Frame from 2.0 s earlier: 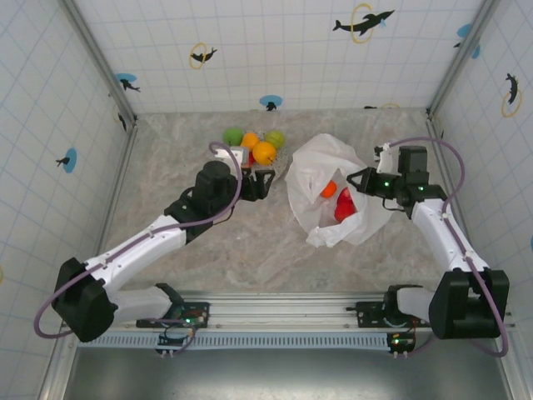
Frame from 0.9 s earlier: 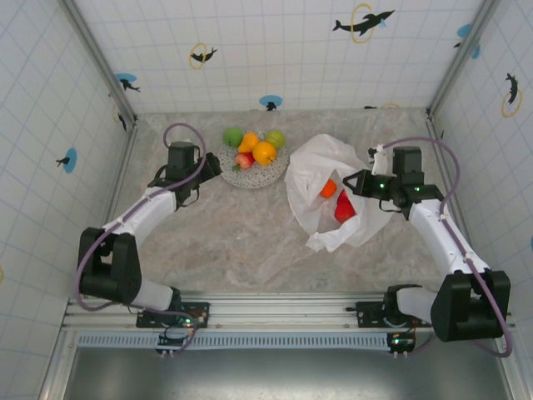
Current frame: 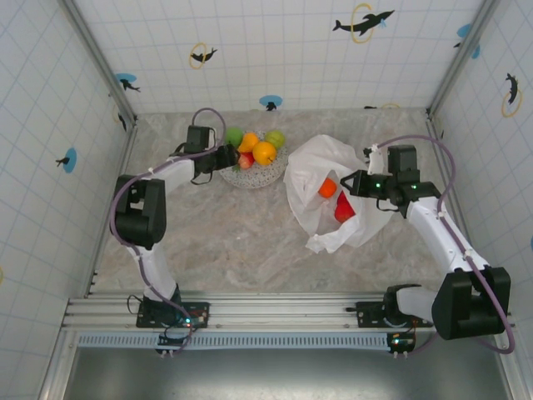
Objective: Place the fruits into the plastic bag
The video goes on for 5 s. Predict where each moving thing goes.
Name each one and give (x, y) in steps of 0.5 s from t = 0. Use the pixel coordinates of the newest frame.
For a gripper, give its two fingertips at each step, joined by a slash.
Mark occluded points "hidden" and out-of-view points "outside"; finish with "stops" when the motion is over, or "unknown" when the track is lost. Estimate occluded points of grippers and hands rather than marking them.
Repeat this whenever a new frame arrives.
red peach: (245, 159) (245, 159) (245, 159) (242, 163) (237, 169) (244, 168) (290, 199) (322, 190) (326, 182) (331, 184) (334, 184)
robot's left gripper: (220, 162)/(239, 155) (232, 164)/(248, 158) (237, 165)/(250, 159) (240, 164)/(250, 159) (230, 175)/(242, 171) (236, 173)/(248, 172) (280, 200)/(292, 205) (311, 193)/(324, 197) (322, 184)/(335, 185) (323, 176)/(341, 177) (316, 180)/(335, 184)
robot's right gripper: (341, 181)/(341, 181) (341, 181)/(341, 181) (341, 182)/(341, 182) (342, 182)/(342, 182) (342, 183)/(342, 183) (342, 179)/(342, 179) (336, 174)/(336, 174) (331, 175)/(331, 175) (330, 170)/(330, 170) (337, 167)/(337, 167) (341, 174)/(341, 174)

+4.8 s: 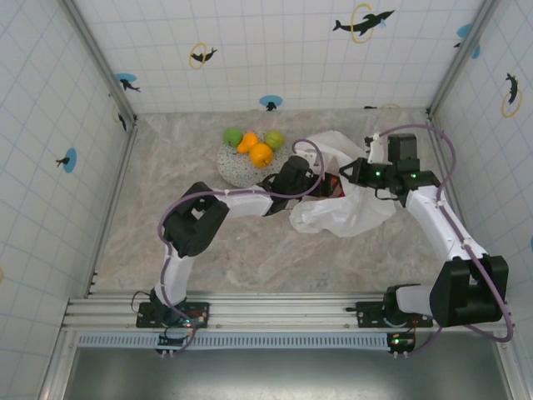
white plastic bag: (341, 187) (342, 187) (339, 187) (341, 186) (341, 187) (333, 190) (326, 189) stops
red peach: (334, 184) hidden hidden hidden (332, 186) (328, 191) (321, 188) stops
small tangerine: hidden (328, 184) (328, 184) (329, 184) (326, 197) (315, 202) stops
red strawberry-shaped fruit: (343, 198) (343, 200) (343, 201) (345, 199) (339, 217) hidden hidden hidden hidden hidden hidden
robot's left gripper: (319, 178)/(339, 180) (302, 186)/(322, 193) (270, 204)/(290, 207) (298, 202)/(302, 202) (314, 198)/(314, 198) (291, 201)/(304, 203) (251, 185)/(270, 186) (235, 158)/(259, 152) (248, 158)/(269, 149) (256, 159)/(272, 150) (250, 166)/(265, 158)
robot's right gripper: (340, 171)/(340, 171) (343, 174)/(343, 174) (343, 175)/(343, 175) (345, 173)/(345, 173) (371, 161)/(371, 161) (356, 167)/(356, 167) (347, 162)/(347, 162) stops

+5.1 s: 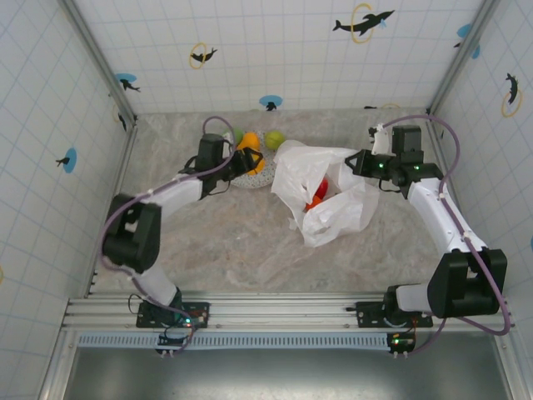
round yellow-orange fruit: (253, 163) (297, 185) (318, 183) (320, 186) (324, 181) (327, 182) (329, 184) stops
robot's left gripper: (246, 165)/(261, 157) (292, 181)/(308, 188) (310, 181)/(330, 190) (313, 188)/(331, 199) (322, 181)/(343, 194) (317, 177)/(340, 191) (298, 171)/(320, 185) (261, 152)/(285, 160) (209, 144)/(233, 137) (210, 141)/(232, 133) (217, 131)/(239, 124)
robot's right gripper: (346, 161)/(346, 161) (339, 162)/(339, 162) (335, 166)/(335, 166) (334, 160)/(334, 160) (337, 158)/(337, 158) (340, 162)/(340, 162) (345, 162)/(345, 162) (345, 165)/(345, 165) (340, 166)/(340, 166) (333, 169)/(333, 169) (334, 170)/(334, 170)

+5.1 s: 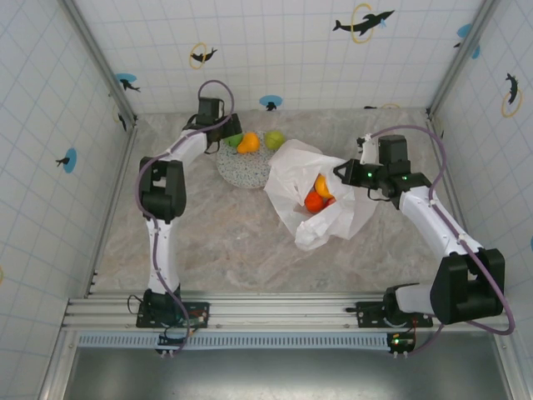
green lime: (233, 137) (231, 137) (230, 137) (227, 131) (259, 162) (308, 205) hidden hidden hidden hidden (293, 196)
robot's left gripper: (218, 130)/(240, 124) (223, 139)/(242, 133) (226, 139)/(240, 135) (214, 119)/(229, 114) (259, 158)/(274, 159) (310, 201)/(323, 208) (302, 182)/(319, 187) (296, 176)/(318, 182) (293, 172)/(320, 179) (281, 181)/(307, 190) (252, 202)/(276, 202)

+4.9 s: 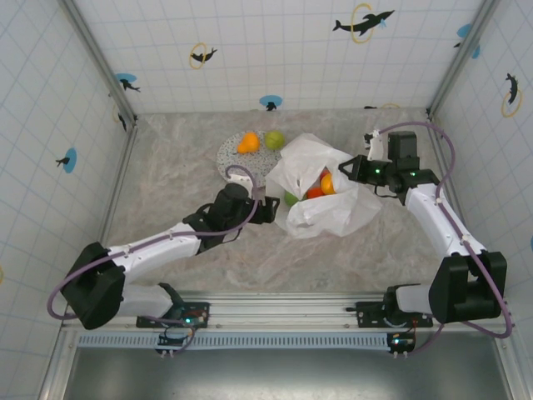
red peach: (326, 177) hidden hidden hidden (311, 182) stops
green lime: (292, 197) (296, 191) (301, 185) (296, 189) (291, 195) (290, 199) stops
orange pear: (248, 143) (248, 143) (248, 143) (248, 143) (248, 143) (248, 143) (249, 143) (250, 143) hidden (247, 140) (266, 164)
red strawberry-shaped fruit: hidden hidden (325, 209) (318, 210) (315, 212) (315, 215) stops
robot's left gripper: (254, 199)/(279, 201) (277, 215)/(280, 215) (298, 193)/(298, 193) (295, 198)/(298, 199) (270, 190)/(287, 195) (227, 158)/(251, 157) (229, 145)/(255, 154) (234, 140)/(256, 152) (244, 141)/(261, 149) (245, 142)/(259, 149) (252, 147)/(269, 153)
robot's right gripper: (339, 167)/(339, 167) (339, 167)/(339, 167) (363, 148)/(363, 148) (359, 155)/(359, 155) (354, 155)/(354, 155) (352, 157)/(352, 157) (350, 159)/(350, 159) stops

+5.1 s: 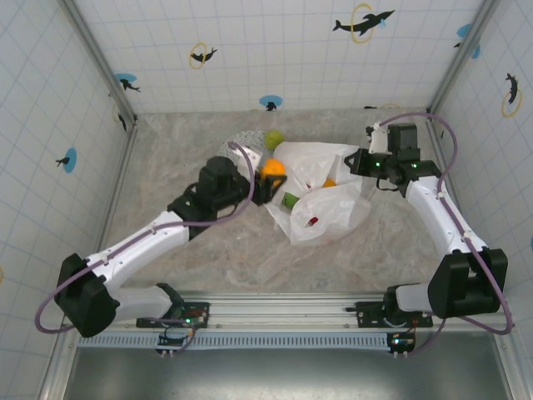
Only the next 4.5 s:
orange pear: (272, 173) (301, 201) (316, 193) (319, 183) (317, 195) (312, 205) (307, 212) (302, 219) stops
robot's left gripper: (270, 167)/(284, 177) (296, 199)/(309, 209) (314, 195)/(327, 203) (319, 179)/(332, 185) (314, 199)/(327, 207) (310, 204)/(324, 212) (308, 198)/(327, 208) (307, 191)/(326, 202) (296, 192)/(312, 202) (264, 172)/(282, 180)
robot's right gripper: (345, 160)/(345, 160) (339, 163)/(339, 163) (333, 168)/(333, 168) (332, 168)/(332, 168) (332, 167)/(332, 167) (336, 164)/(336, 164) (336, 163)/(336, 163) (336, 164)/(336, 164) (338, 164)/(338, 164) (343, 164)/(343, 164)

